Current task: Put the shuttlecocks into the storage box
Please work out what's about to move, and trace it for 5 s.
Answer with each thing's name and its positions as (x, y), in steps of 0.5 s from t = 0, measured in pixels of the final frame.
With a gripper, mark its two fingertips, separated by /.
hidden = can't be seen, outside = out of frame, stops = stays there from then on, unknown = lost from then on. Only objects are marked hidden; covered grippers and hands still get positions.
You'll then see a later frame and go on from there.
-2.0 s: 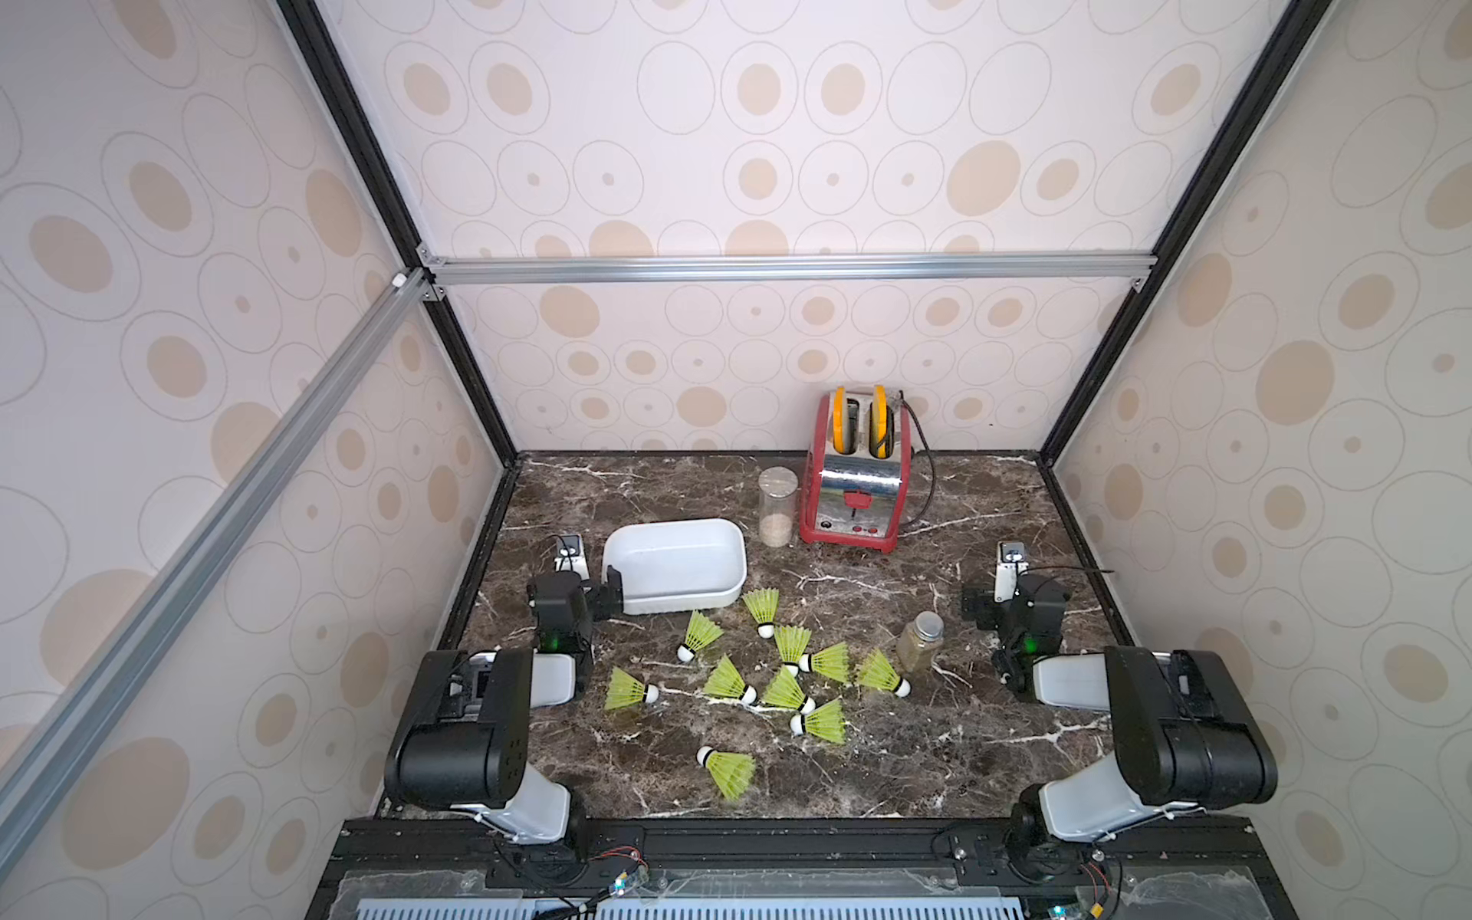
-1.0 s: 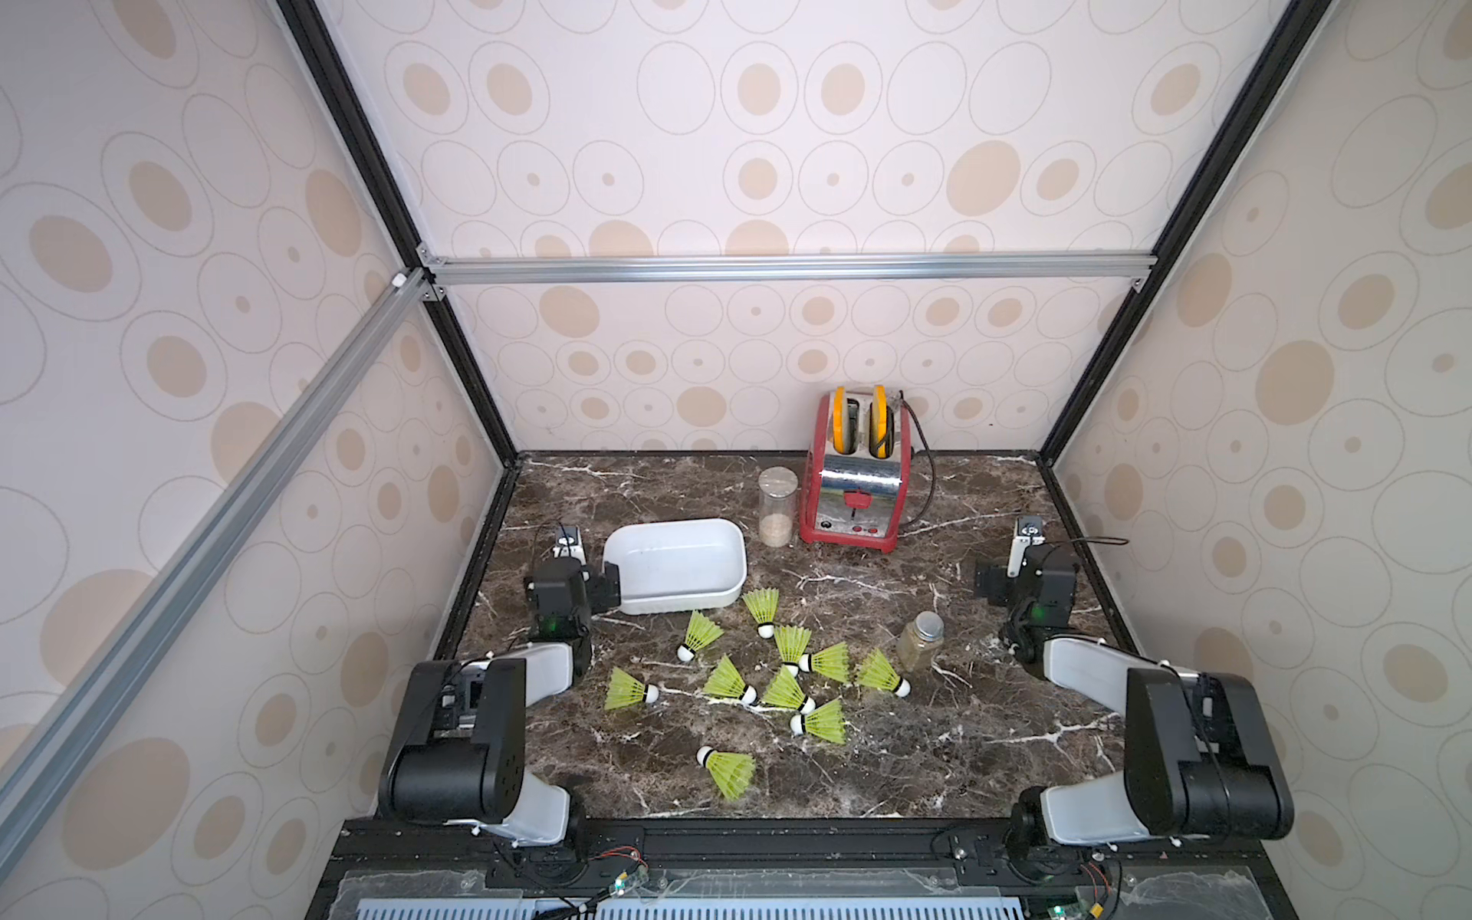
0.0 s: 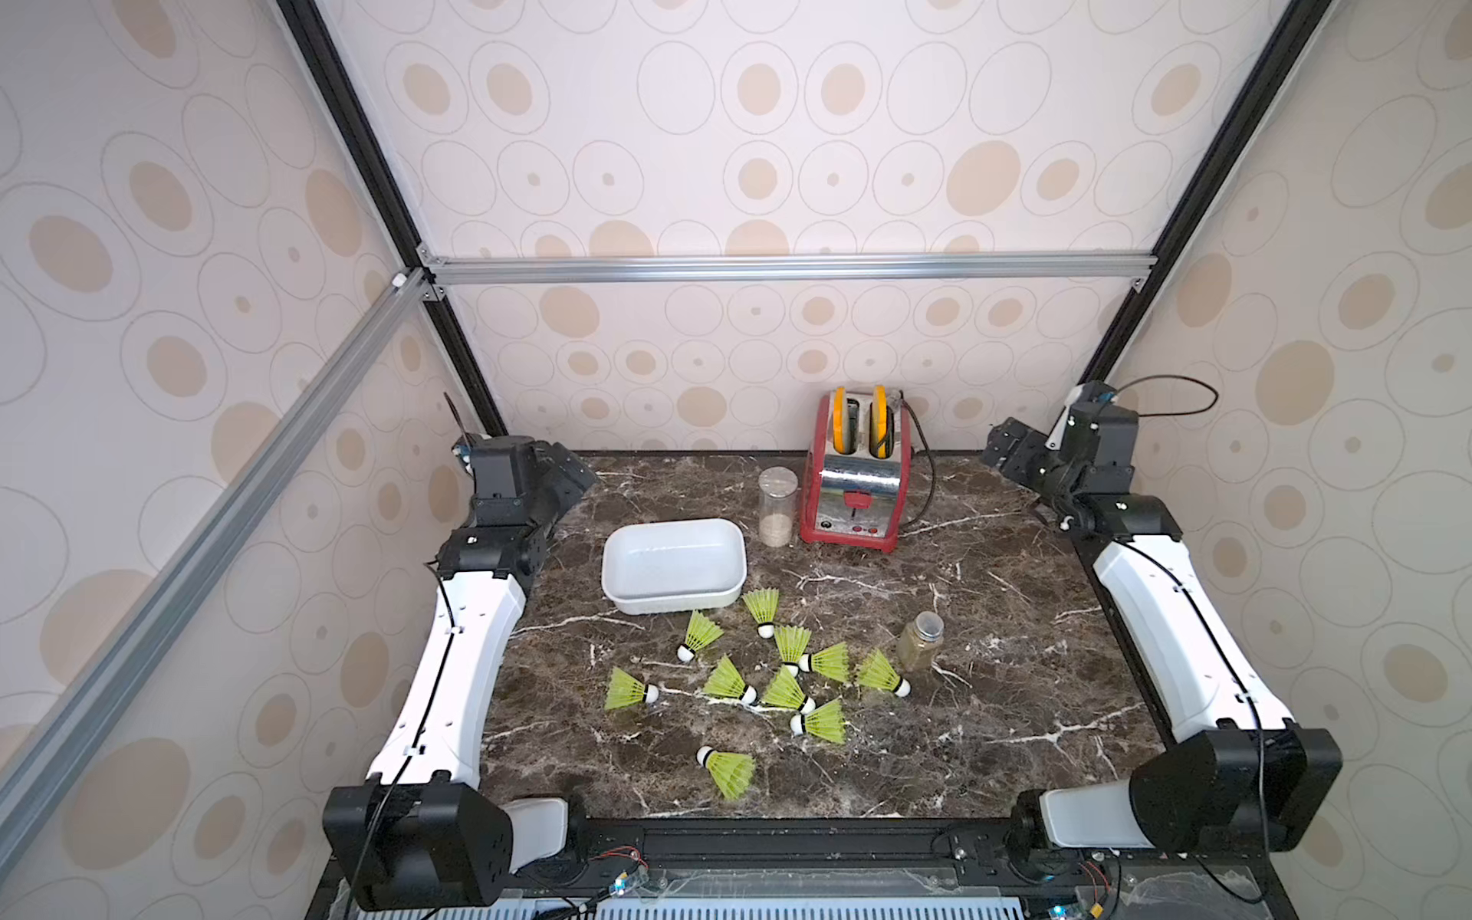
yellow shuttlecock: (821, 722) (821, 722) (821, 722) (821, 722) (821, 722) (824, 718) (828, 712) (834, 698) (828, 673) (827, 655) (833, 629)
robot's left gripper: (532, 506)/(575, 459) (620, 564)/(673, 529) (666, 658)/(711, 653) (683, 689)/(721, 689) (700, 715)/(736, 723) (703, 713)/(739, 722) (703, 711)/(738, 721) (706, 701)/(740, 710) (703, 669)/(740, 671) (587, 613)/(634, 590) (582, 588)/(615, 577)
robot's right gripper: (995, 431)/(1052, 460) (910, 494)/(972, 504) (866, 629)/(907, 624) (861, 701)/(883, 698) (836, 723)/(855, 719) (829, 725)/(843, 723) (838, 716)/(839, 716) (843, 706)/(844, 706) (835, 681)/(836, 681) (831, 661)/(832, 660) (838, 637)/(839, 637)

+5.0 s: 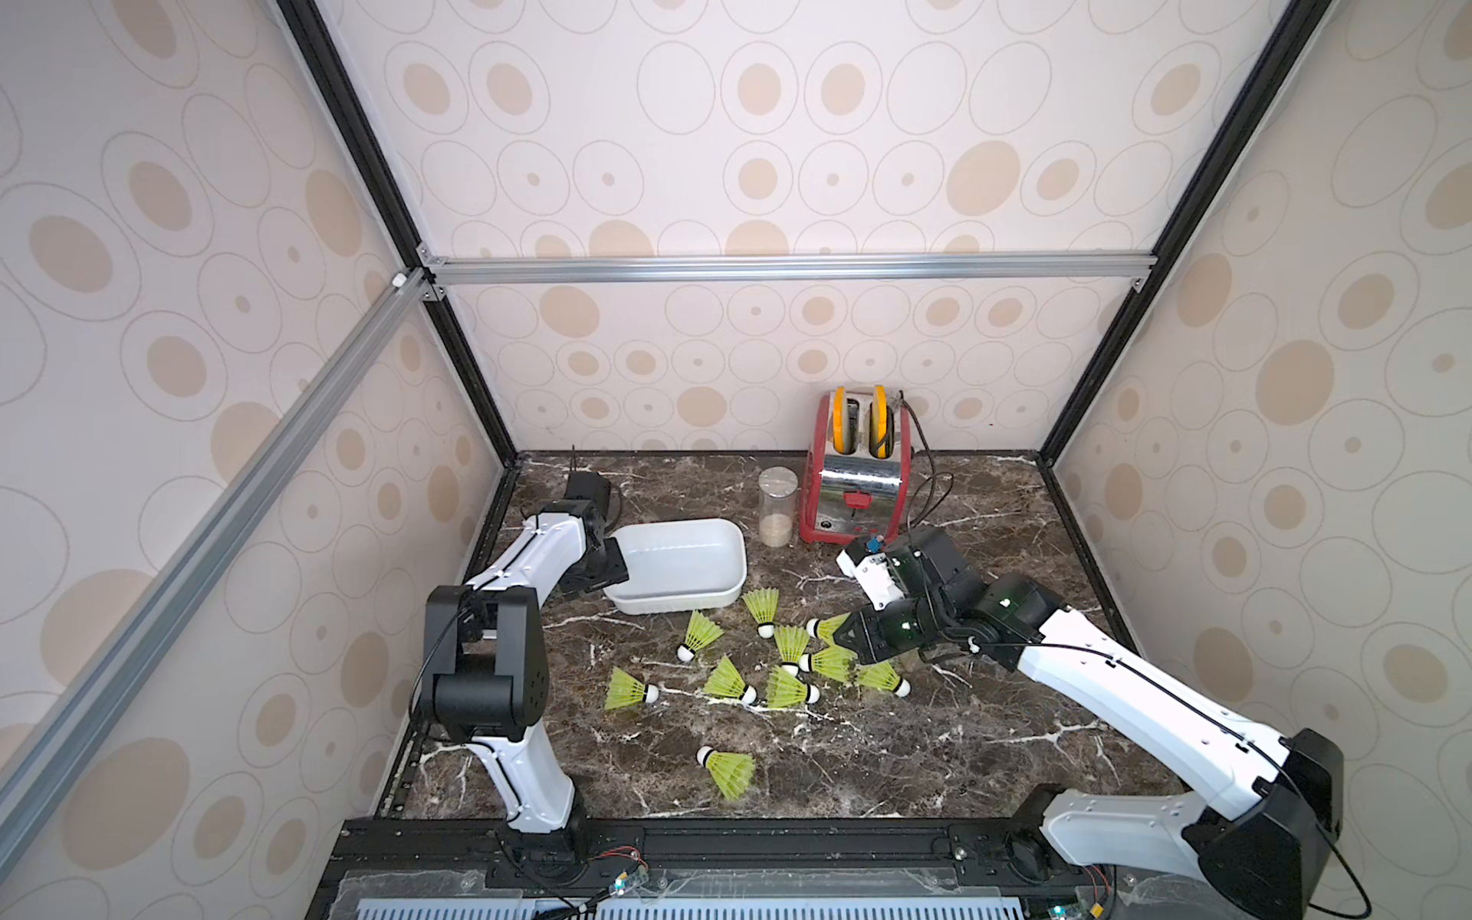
white storage box: (674, 566) (674, 566) (678, 566) (692, 569) (712, 575) (735, 579) (750, 582) stops
yellow shuttlecock: (833, 630) (833, 616) (828, 605) (830, 601) (832, 594) (834, 590) (823, 591) (800, 580) (752, 570) (728, 574) (718, 572)
yellow shuttlecock: (761, 609) (761, 609) (761, 609) (773, 609) (787, 614) (797, 626) stops
robot's left gripper: (580, 589)/(613, 578) (596, 564)/(619, 560) (604, 567)/(613, 566) (618, 567)/(623, 567) (645, 574)/(650, 573) (664, 577)/(668, 576) (679, 580)/(684, 580) (657, 567)/(703, 559) (649, 597)/(694, 585) (656, 603)/(699, 592) (663, 602)/(703, 591)
robot's right gripper: (838, 638)/(838, 637) (839, 622)/(840, 622) (833, 607)/(834, 606) (834, 603)/(835, 603) (838, 595)/(839, 595) (836, 590)/(838, 589) (822, 588)/(823, 588) (796, 577)/(798, 577) (748, 568)/(750, 568) (720, 577)/(721, 577) (711, 570)/(712, 570)

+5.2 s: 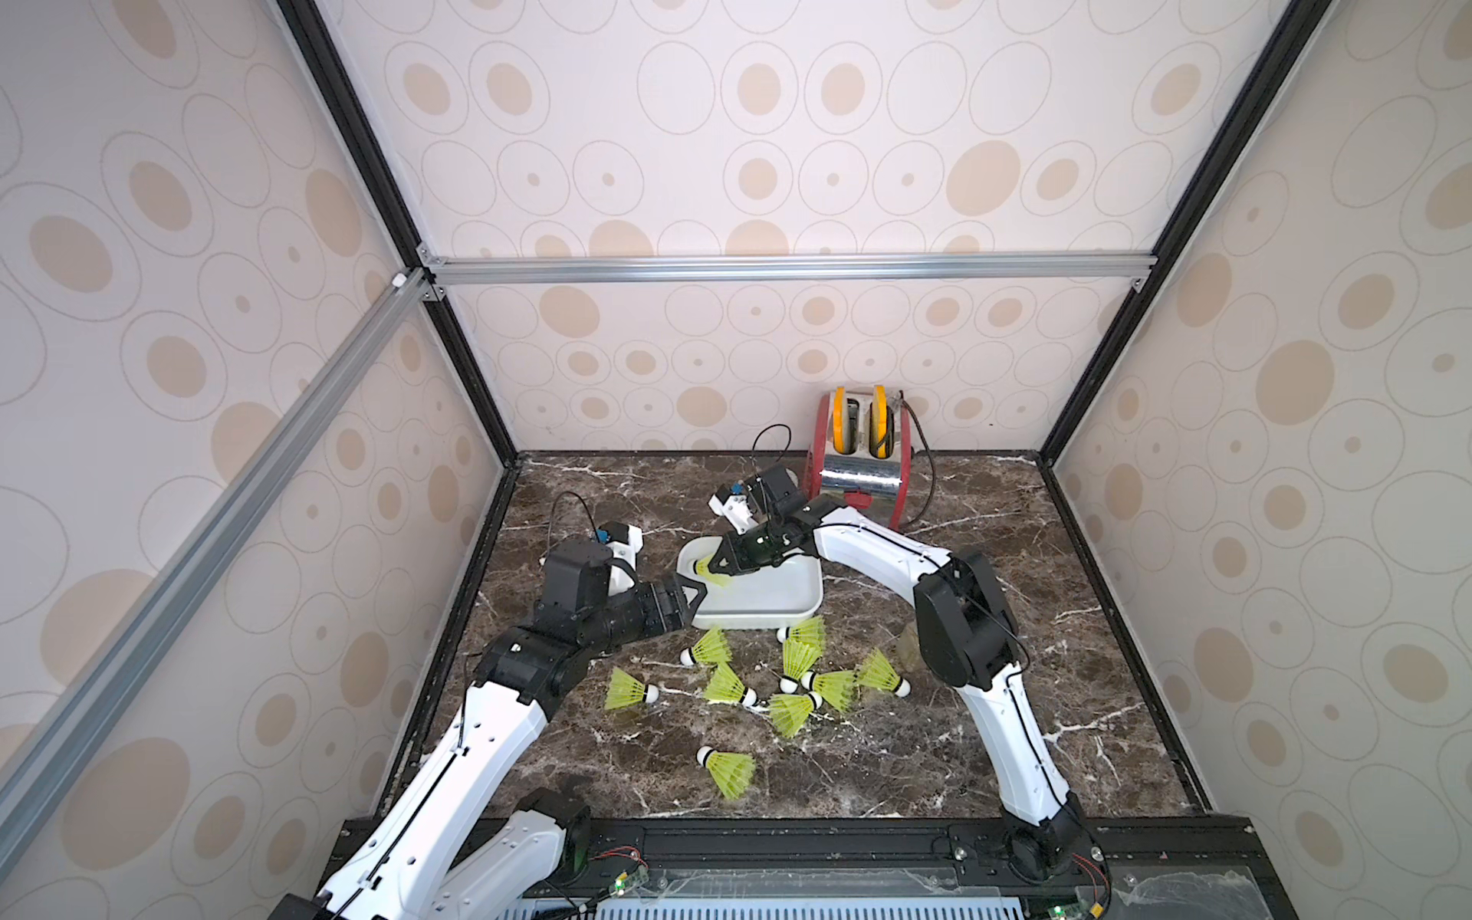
yellow shuttlecock: (727, 770) (727, 770) (727, 770) (727, 770) (727, 770) (727, 770) (727, 770) (727, 766) (742, 705) (755, 635) (747, 611)
robot's left gripper: (665, 601)/(705, 590) (666, 604)/(705, 591) (668, 604)/(705, 589) (664, 616)/(703, 601) (642, 676)/(685, 660) (636, 748)/(677, 732) (634, 785)/(675, 772) (636, 798)/(674, 790) (639, 784)/(677, 773) (667, 673)/(704, 654) (662, 622)/(701, 599)
robot's right gripper: (710, 569)/(711, 569) (711, 576)/(716, 575) (712, 569)/(728, 564) (717, 552)/(741, 544) (750, 605)/(770, 594) (743, 761)/(764, 748) (719, 769)/(744, 769) (715, 757)/(731, 760) (730, 721)/(731, 721) (777, 594)/(778, 594) (746, 589)/(747, 589)

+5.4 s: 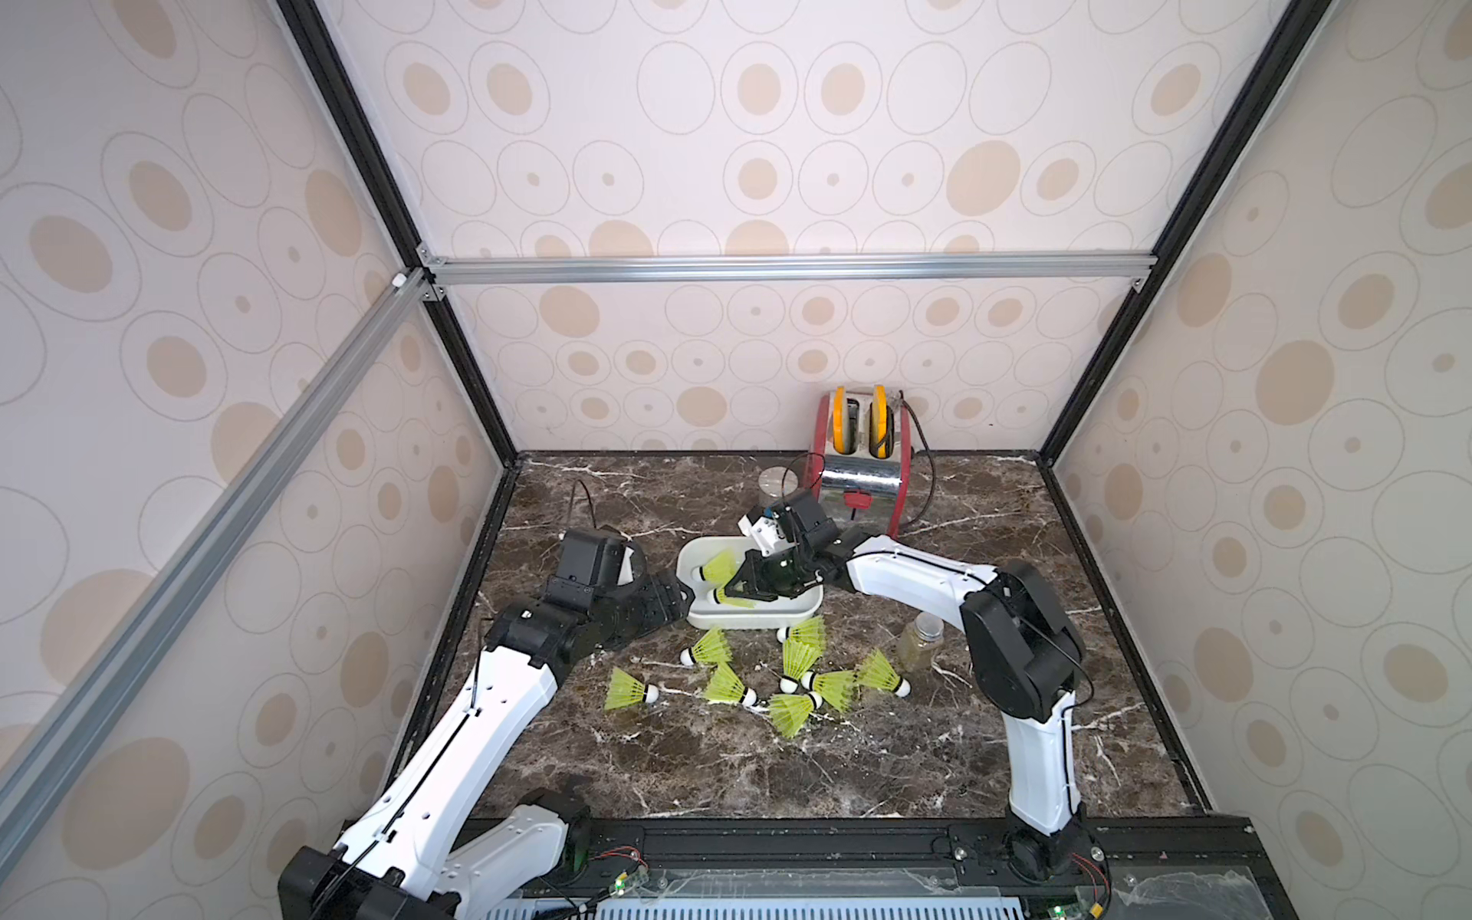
yellow shuttlecock: (830, 685) (830, 685) (830, 685) (830, 685) (830, 685) (830, 685) (830, 685) (830, 685) (829, 684) (826, 672) (816, 614)
robot's left gripper: (651, 616)/(692, 595) (648, 614)/(691, 594) (650, 616)/(691, 596) (651, 617)/(693, 598) (651, 620)/(693, 600) (654, 623)/(696, 605) (645, 662)/(687, 645) (644, 713)/(685, 696) (662, 720)/(699, 702) (668, 707)/(703, 687) (671, 682)/(706, 661)
robot's right gripper: (726, 592)/(727, 592) (711, 592)/(712, 593) (709, 595)/(710, 595) (704, 594)/(712, 596) (706, 595)/(725, 599) (721, 582)/(743, 584) (772, 622)/(794, 616) (845, 712)/(871, 704) (827, 696)/(848, 698) (833, 695)/(834, 695) (834, 646)/(836, 646)

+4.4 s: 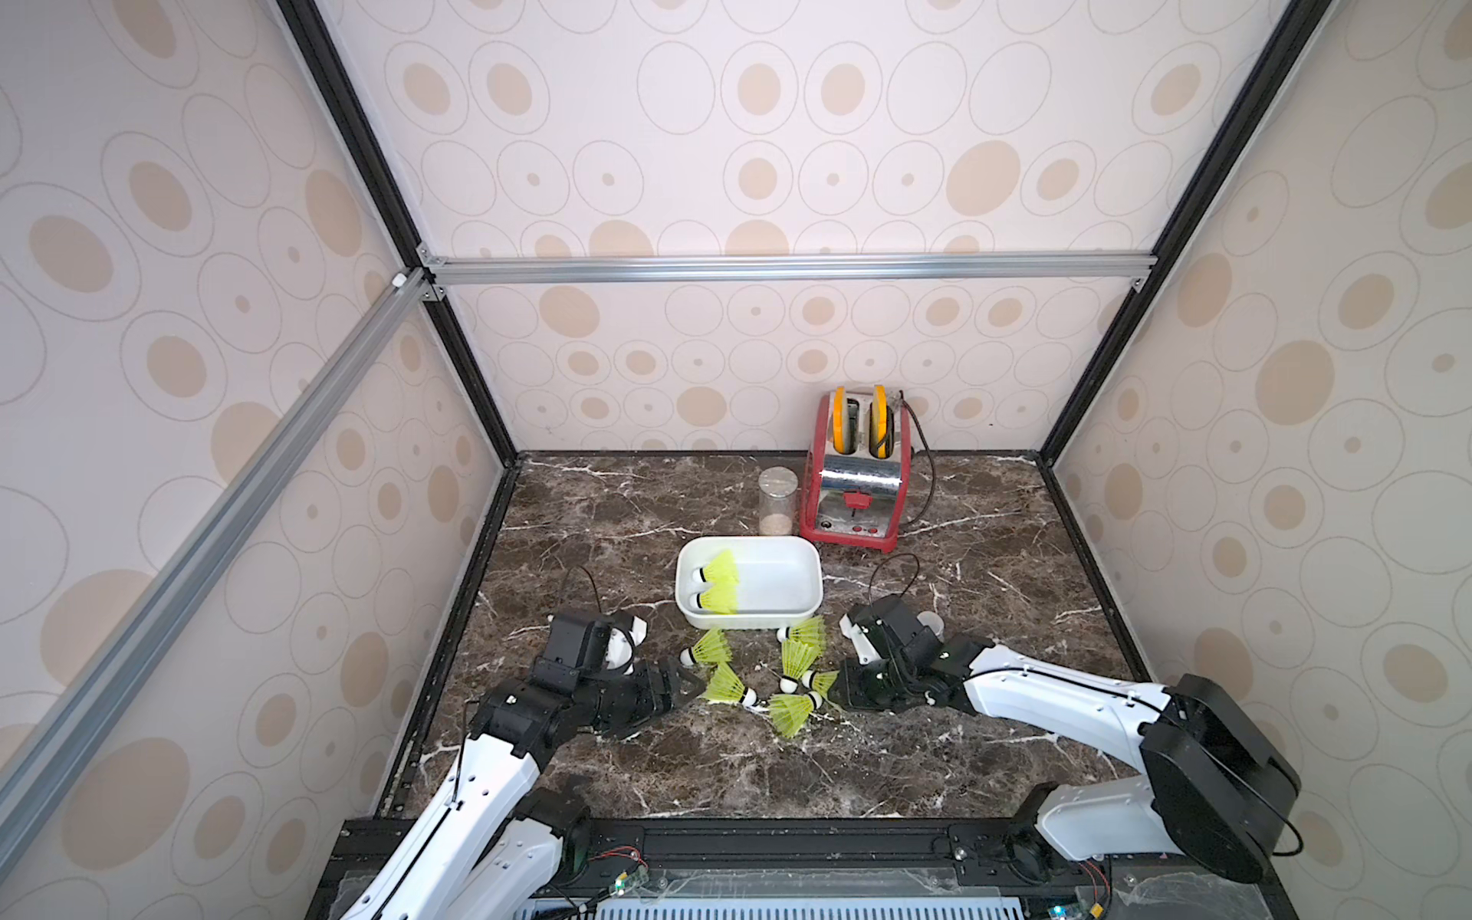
yellow shuttlecock: (828, 683) (818, 626) (793, 590) (751, 588) (738, 590) (730, 592) stops
robot's left gripper: (668, 707)/(703, 688) (669, 697)/(704, 676) (662, 622)/(700, 598) (657, 617)/(694, 591) (658, 609)/(696, 585) (659, 612)/(697, 588) (660, 613)/(697, 590) (661, 614)/(698, 591) (662, 617)/(699, 593) (658, 621)/(696, 598) (650, 651)/(689, 627)
robot's right gripper: (830, 695)/(835, 695) (835, 663)/(836, 663) (786, 587)/(787, 587) (755, 596)/(756, 596) (747, 598)/(748, 598) (733, 598)/(735, 598) (728, 601)/(729, 601) (723, 597)/(724, 597) (720, 593)/(736, 592) (730, 575)/(748, 573) (754, 617)/(772, 610)

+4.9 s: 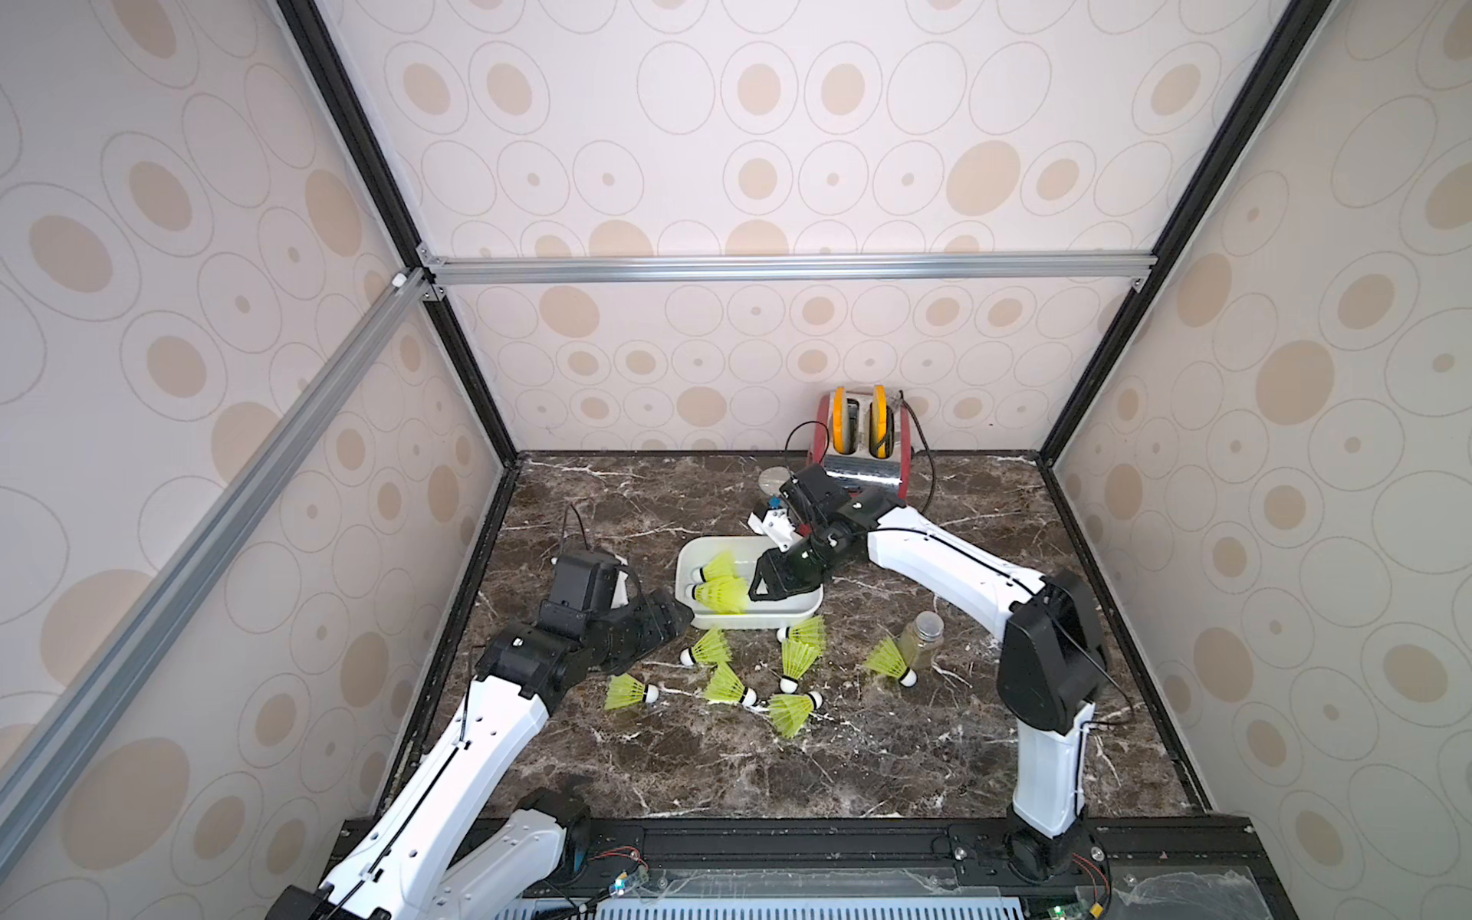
yellow shuttlecock: (794, 711) hidden hidden hidden (807, 678) (805, 586) (783, 548) (768, 549) (753, 548) stops
robot's left gripper: (654, 639)/(692, 615) (633, 698)/(674, 675) (627, 722)/(668, 700) (623, 740)/(664, 719) (631, 731)/(671, 711) (662, 657)/(698, 637) (668, 631)/(704, 611) stops
robot's right gripper: (751, 598)/(769, 594) (783, 707)/(806, 682) (788, 722)/(811, 693) (787, 715)/(800, 700) (802, 693)/(803, 692) (823, 570)/(825, 570) (787, 544)/(788, 545) (771, 553)/(772, 554) (758, 555)/(760, 555) stops

